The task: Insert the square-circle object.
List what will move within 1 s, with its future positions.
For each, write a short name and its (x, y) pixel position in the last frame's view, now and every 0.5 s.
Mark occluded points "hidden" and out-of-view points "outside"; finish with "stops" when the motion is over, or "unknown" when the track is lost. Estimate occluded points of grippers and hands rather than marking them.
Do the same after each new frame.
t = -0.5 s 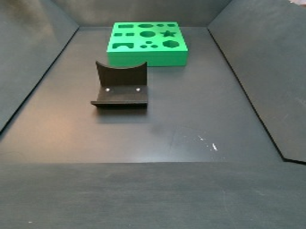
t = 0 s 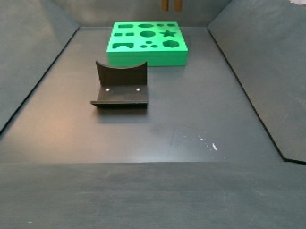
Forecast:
brown square-circle peg: (172, 2) (167, 9) (165, 8)

